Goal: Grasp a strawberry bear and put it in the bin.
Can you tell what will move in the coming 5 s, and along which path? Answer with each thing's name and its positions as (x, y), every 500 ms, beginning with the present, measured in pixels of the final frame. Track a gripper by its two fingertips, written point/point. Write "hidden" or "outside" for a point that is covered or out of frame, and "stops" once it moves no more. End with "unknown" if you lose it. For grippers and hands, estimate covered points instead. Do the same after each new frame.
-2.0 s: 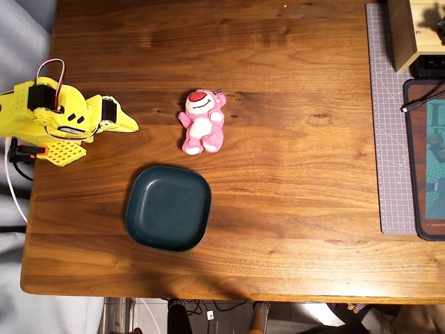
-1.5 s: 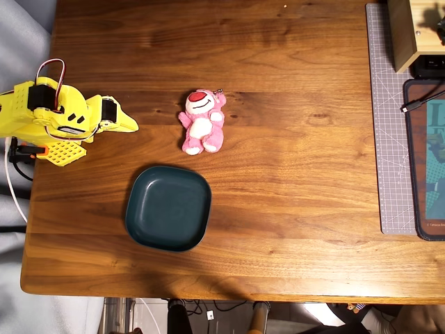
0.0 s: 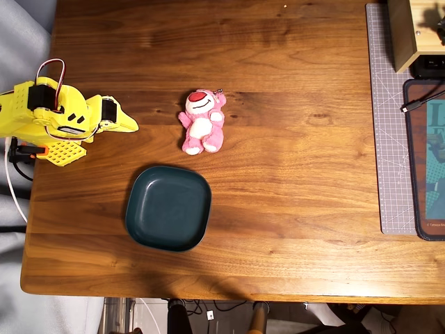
yellow robot gripper: (137, 127)/(136, 130) (137, 127)/(136, 130) (137, 127)/(136, 130) (141, 126)/(138, 129) (153, 129)/(143, 131) (175, 137)/(154, 135) (202, 134)/(170, 130) (216, 131)/(177, 127) (222, 129)/(178, 125) (228, 126)/(179, 124) (229, 122)/(180, 121)

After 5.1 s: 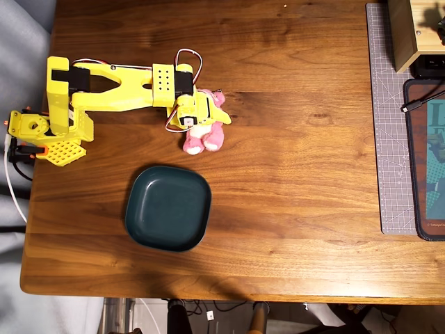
pink plush bear: (204, 122) (192, 123) (194, 156) (197, 189) (194, 205) (184, 196) (178, 194) (175, 197) (177, 202) (180, 213) (175, 220)
yellow robot gripper: (229, 122)/(181, 121) (199, 122)/(181, 121) (198, 156)/(182, 153) (197, 190)/(184, 185) (193, 207)/(182, 201) (184, 199)/(173, 193) (181, 198)/(167, 190) (182, 201)/(164, 192) (191, 208)/(161, 194) (201, 213)/(161, 195) (168, 183)/(142, 173)

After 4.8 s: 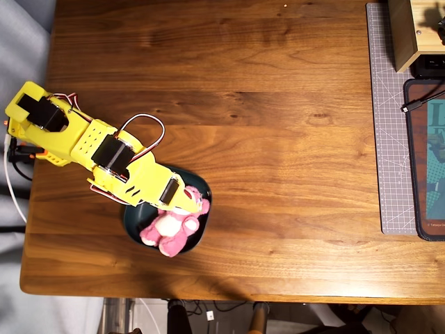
yellow robot gripper: (197, 210)/(161, 195) (124, 141)/(115, 140) (129, 138)/(121, 138) (133, 136)/(128, 137) (137, 133)/(135, 136) stops

